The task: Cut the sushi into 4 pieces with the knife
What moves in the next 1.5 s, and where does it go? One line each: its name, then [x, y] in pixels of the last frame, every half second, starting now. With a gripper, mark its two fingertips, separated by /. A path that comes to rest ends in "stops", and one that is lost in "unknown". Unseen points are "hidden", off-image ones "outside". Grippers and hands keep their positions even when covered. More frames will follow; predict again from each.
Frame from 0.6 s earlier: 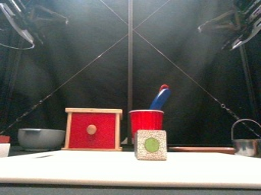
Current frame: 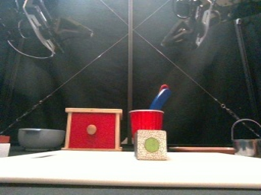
left gripper: [63, 53]/[92, 35] [66, 59]/[96, 42] stops
right gripper: [190, 50]/[162, 45] [168, 74]/[163, 75] [164, 87]/[161, 87] [162, 92]/[159, 92]

